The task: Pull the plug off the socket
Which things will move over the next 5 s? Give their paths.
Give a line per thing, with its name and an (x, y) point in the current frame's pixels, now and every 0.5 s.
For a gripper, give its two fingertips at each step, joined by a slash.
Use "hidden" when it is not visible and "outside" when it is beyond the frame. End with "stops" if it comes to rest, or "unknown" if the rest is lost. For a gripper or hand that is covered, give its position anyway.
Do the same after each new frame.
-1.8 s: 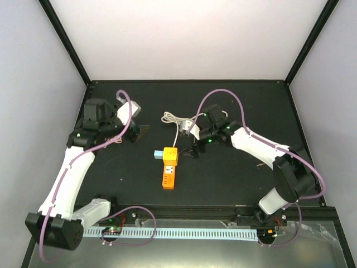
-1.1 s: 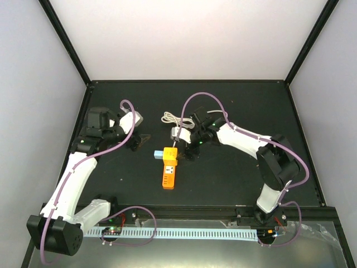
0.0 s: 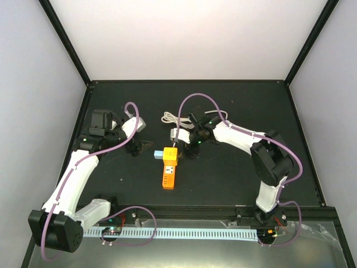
orange power strip: (169, 172) (169, 172) (169, 172) (170, 174) (174, 177) (176, 179) (176, 179) (176, 179) (176, 179) (175, 179) (173, 179)
yellow cube adapter: (170, 156) (170, 156) (170, 156) (170, 159) (174, 162) (176, 163) (176, 163) (176, 163) (176, 163) (175, 163) (173, 163)
light blue plug: (158, 155) (158, 155) (158, 155) (158, 158) (162, 161) (164, 162) (164, 163) stops
left gripper: (152, 145)/(153, 142) (153, 146)/(153, 144) (153, 148)/(153, 146) (152, 158)/(152, 153) (155, 169)/(156, 156) (162, 171)/(162, 156) (166, 169)/(166, 158) (167, 167)/(167, 160) (167, 168)/(167, 160) (166, 168)/(166, 160) (164, 168)/(164, 160)
right gripper: (177, 159)/(176, 154) (176, 161)/(175, 152) (172, 163)/(171, 151) (171, 164)/(171, 152) (175, 167)/(174, 155) (177, 168)/(176, 157) (177, 168)/(176, 157) (177, 169)/(176, 157) (177, 170)/(176, 157) (176, 170)/(175, 157) (174, 170)/(173, 157)

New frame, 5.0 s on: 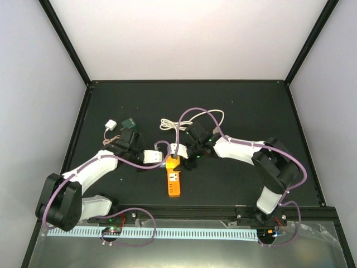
light blue plug: (161, 164) (157, 163) (150, 161) (142, 158) (128, 152) (118, 154) (113, 155) (112, 155) hidden hidden (112, 155)
left gripper: (163, 168)/(163, 160) (159, 167)/(159, 159) (152, 165)/(152, 157) (145, 162)/(144, 154) (131, 156)/(129, 148) (120, 158)/(117, 150) (117, 160)/(112, 149) (116, 161)/(112, 148) (126, 160)/(123, 147) (140, 161)/(139, 151) (154, 164)/(154, 156)
right gripper: (173, 170)/(173, 157) (169, 169)/(169, 157) (169, 168)/(169, 156) (171, 168)/(170, 156) (171, 167)/(170, 156) (171, 167)/(170, 156) (171, 167)/(170, 156) (171, 167)/(170, 156) (172, 170)/(171, 155) (178, 163)/(176, 153) (186, 150)/(187, 144)

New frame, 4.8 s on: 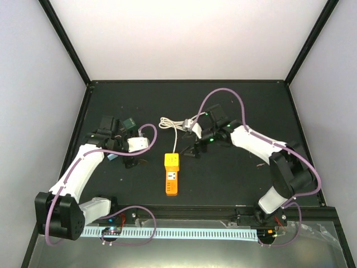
orange power strip: (172, 178) (172, 178) (172, 178) (172, 177) (176, 170) (179, 161) stops
yellow cube adapter: (172, 162) (172, 162) (172, 162) (173, 161) (174, 155) (176, 145) stops
left gripper: (147, 162)/(147, 154) (161, 166)/(161, 157) (170, 169)/(171, 154) (174, 167)/(174, 154) (176, 160)/(174, 148) (179, 150)/(175, 139) stops
right gripper: (184, 155)/(181, 152) (189, 144)/(193, 135) (193, 145)/(197, 135) (193, 145)/(198, 134) (193, 141)/(199, 133) (193, 148)/(193, 146) (182, 160)/(183, 156) (178, 159)/(180, 155) stops

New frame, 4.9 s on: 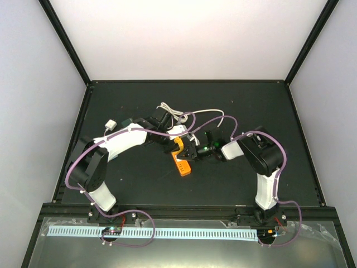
left gripper: (179, 149)/(175, 138) (179, 150)/(175, 139) (179, 150)/(175, 140) (179, 151)/(174, 140) (178, 152)/(174, 141) (178, 152)/(174, 141) (180, 150)/(175, 140) (180, 148)/(174, 138) (180, 145)/(173, 137) (180, 143)/(172, 135) (179, 141)/(172, 133)
right gripper: (176, 158)/(178, 154) (176, 158)/(178, 154) (176, 158)/(178, 154) (176, 159)/(178, 155) (176, 159)/(178, 155) (177, 158)/(180, 155) (189, 153)/(190, 150) (187, 157)/(190, 153) (184, 161)/(190, 156) (181, 165)/(190, 159) (181, 162)/(190, 156)

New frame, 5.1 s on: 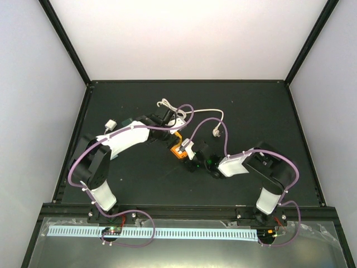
orange power strip: (182, 154) (180, 152) (180, 152) (178, 150) (177, 149) (180, 146) (186, 142) (192, 137) (203, 132) (213, 128) (222, 127)
yellow cube adapter: (174, 138) (173, 137) (173, 138) (174, 139) (167, 135) (157, 137) (149, 146) (141, 155) (139, 157) (137, 157) (136, 156)
left gripper: (179, 141)/(171, 133) (178, 139)/(170, 132) (178, 140)/(170, 132) (179, 140)/(171, 133) (171, 136)/(164, 128) (160, 138)/(156, 131) (150, 148)/(151, 140) (140, 157)/(146, 150) (137, 159)/(145, 152) (134, 158)/(142, 151) (132, 155)/(143, 147)
right gripper: (181, 162)/(190, 156) (180, 160)/(189, 154) (180, 160)/(188, 153) (179, 159)/(186, 152) (178, 159)/(186, 151) (181, 156)/(189, 149) (186, 151)/(194, 145) (191, 146)/(200, 141) (200, 139)/(210, 136) (209, 134)/(219, 133) (216, 132)/(227, 132)

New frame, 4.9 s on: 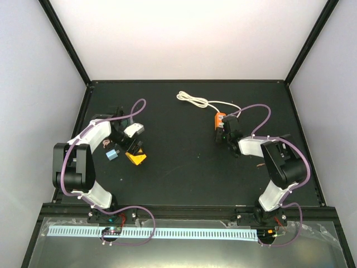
orange power strip: (220, 127) (232, 127) (250, 127) (262, 127) (259, 131) (257, 133) (265, 141) (273, 151) stops
left gripper: (132, 156)/(143, 147) (133, 153)/(144, 146) (133, 151)/(144, 145) (133, 149)/(144, 143) (133, 148)/(144, 142) (133, 147)/(144, 141) (133, 148)/(144, 142) (133, 148)/(144, 141) (133, 145)/(144, 136) (132, 143)/(143, 134) (132, 157)/(142, 148)
right gripper: (215, 132)/(225, 132) (226, 131)/(237, 133) (244, 130)/(255, 133) (258, 131)/(268, 130) (256, 135)/(265, 131) (255, 139)/(264, 134) (264, 148)/(272, 142) (273, 156)/(281, 150) (277, 140)/(278, 136) (247, 119)/(248, 116) (228, 132)/(228, 130)

